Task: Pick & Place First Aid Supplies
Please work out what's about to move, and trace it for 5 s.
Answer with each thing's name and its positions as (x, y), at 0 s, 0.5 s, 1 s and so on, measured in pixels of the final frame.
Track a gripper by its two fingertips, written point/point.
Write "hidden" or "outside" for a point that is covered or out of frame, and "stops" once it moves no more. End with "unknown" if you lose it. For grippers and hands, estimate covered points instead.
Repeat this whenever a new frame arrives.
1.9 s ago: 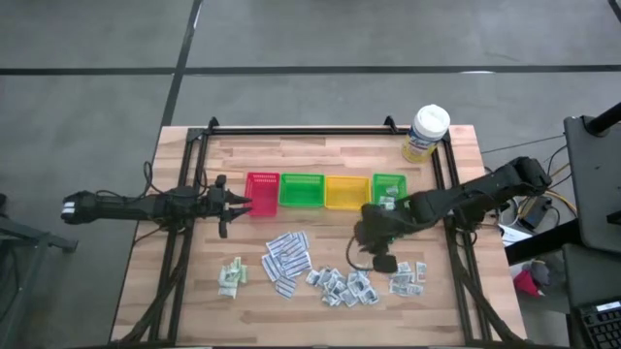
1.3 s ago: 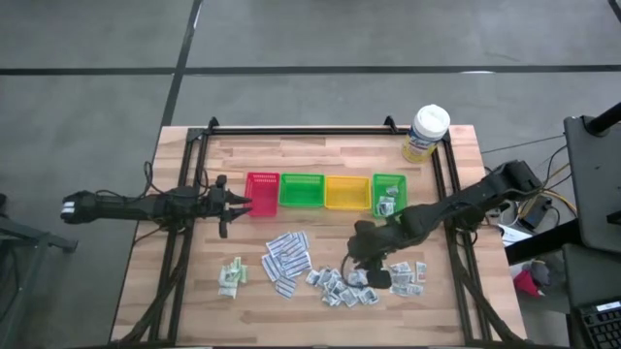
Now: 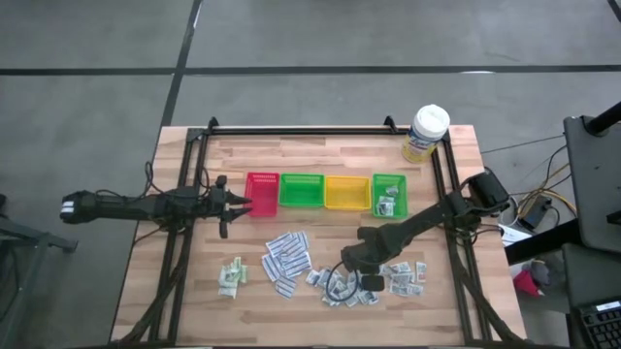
robot's right gripper: (363, 265)/(363, 260) (368, 252)/(368, 247) (368, 252)/(368, 248) (371, 250)/(371, 247) (372, 249)/(372, 248) (374, 247)/(374, 247) (395, 224)/(395, 224) (390, 198)/(390, 198) (390, 182)/(390, 182) (395, 193)/(395, 193) (395, 197)/(395, 197)

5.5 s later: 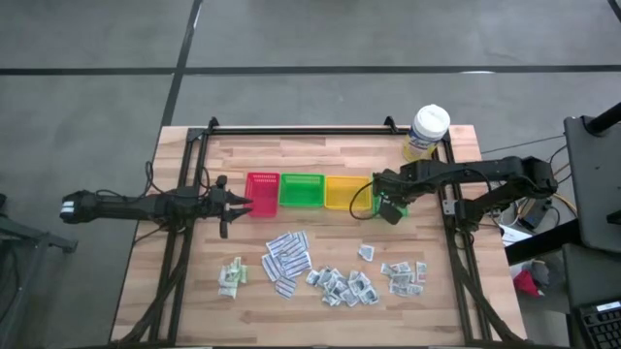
robot's right gripper: (396, 198)/(396, 198) (392, 204)/(392, 204) (392, 203)/(392, 203) (390, 203)/(392, 199) (382, 202)/(384, 198) (370, 240)/(370, 236) (364, 257)/(364, 252) (364, 257)/(362, 249) (362, 250)/(359, 242) stops

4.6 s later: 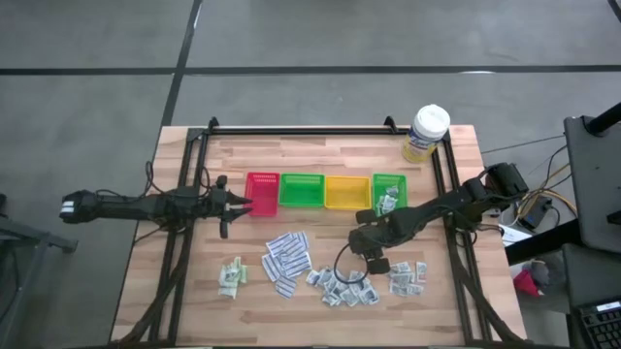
robot's right gripper: (360, 251)/(358, 243) (362, 251)/(360, 243) (362, 251)/(361, 244) (362, 249)/(361, 246) (362, 248)/(362, 248) (355, 233)/(355, 233) (381, 195)/(381, 195) (397, 190)/(397, 190) (387, 193)/(387, 193) stops

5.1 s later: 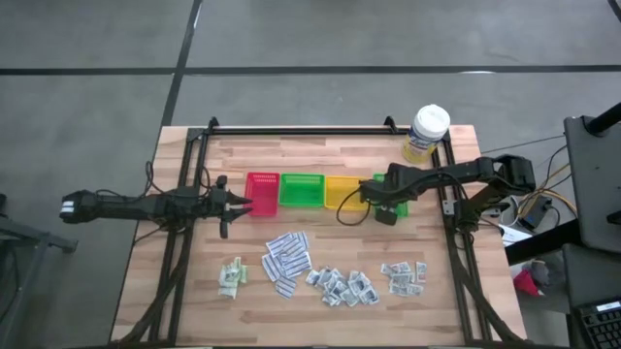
robot's right gripper: (386, 197)/(387, 193) (379, 203)/(379, 199) (364, 241)/(364, 241) (355, 261)/(354, 260) (355, 273)/(353, 267) (353, 276)/(349, 267) (353, 275)/(350, 268) (353, 277)/(350, 270) (352, 274)/(351, 271) (353, 270)/(353, 270) (353, 250)/(353, 250)

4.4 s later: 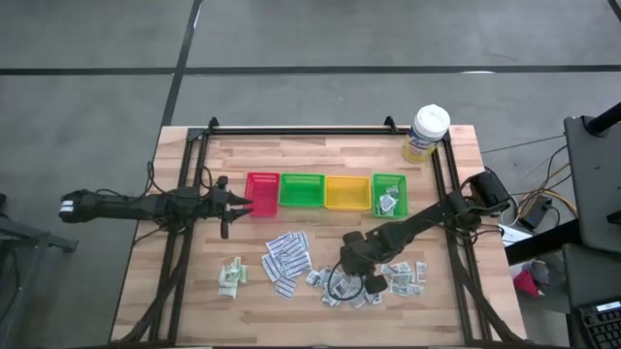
robot's right gripper: (353, 272)/(353, 272) (353, 255)/(353, 255) (353, 251)/(353, 251) (356, 263)/(356, 261) (359, 268)/(355, 261) (358, 268)/(354, 262) (352, 264)/(352, 263) (353, 258)/(353, 258) (382, 229)/(382, 229) (386, 208)/(386, 208) (381, 201)/(381, 201)

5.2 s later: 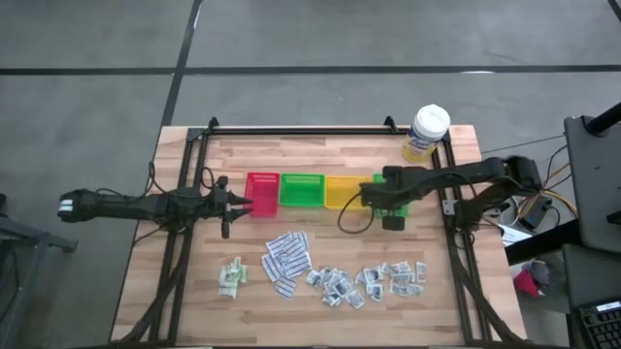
robot's right gripper: (387, 201)/(387, 201) (392, 205)/(392, 205) (385, 205)/(385, 205) (385, 206)/(385, 201) (375, 225)/(375, 222) (374, 256)/(374, 256) (376, 264)/(376, 264) (374, 265)/(374, 265) (374, 273)/(373, 266) stops

